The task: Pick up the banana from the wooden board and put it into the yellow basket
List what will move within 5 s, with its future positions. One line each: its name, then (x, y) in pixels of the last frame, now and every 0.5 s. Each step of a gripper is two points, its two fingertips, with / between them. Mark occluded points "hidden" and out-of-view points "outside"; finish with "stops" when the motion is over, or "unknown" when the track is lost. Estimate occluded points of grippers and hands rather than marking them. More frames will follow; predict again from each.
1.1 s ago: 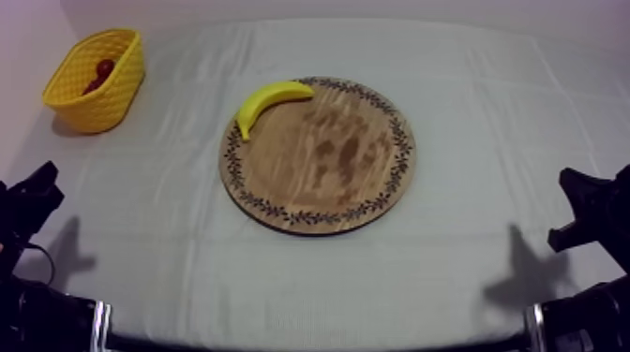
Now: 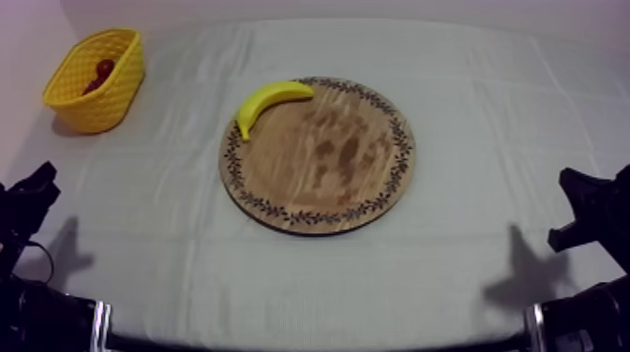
yellow banana: (269, 101) (269, 101) (269, 101) (269, 101) (269, 101) (269, 101) (269, 101) (270, 102) (272, 103) (257, 90) (191, 45)
robot's left gripper: (50, 169)/(50, 169) (42, 145)/(42, 145) (50, 58)/(50, 58) (115, 18)/(118, 18) (185, 14)/(191, 15) (204, 22)/(241, 31) (214, 43)/(262, 57) (238, 81)/(280, 99) (251, 92)/(278, 104) (251, 93)/(266, 99) (177, 38)/(193, 41)

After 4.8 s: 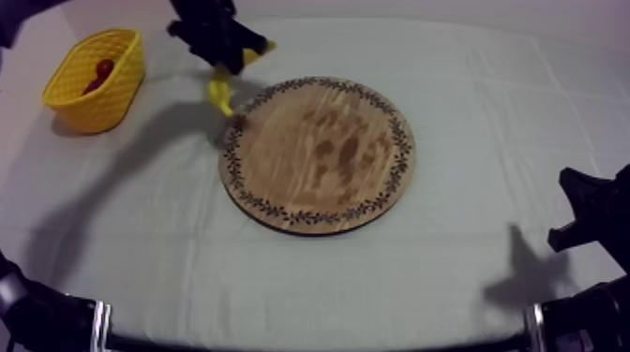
yellow banana: (232, 70) (129, 7) (100, 18) (92, 60) hidden hidden hidden hidden hidden hidden hidden
robot's left gripper: (217, 66)/(233, 70) (116, 5)/(133, 5) (77, 18)/(92, 17) (62, 39)/(89, 36) (37, 44)/(76, 36) (20, 44)/(37, 39) (15, 80)/(16, 80) (41, 151)/(41, 151) (55, 176)/(56, 176) (63, 184)/(63, 184) (61, 175)/(62, 175)

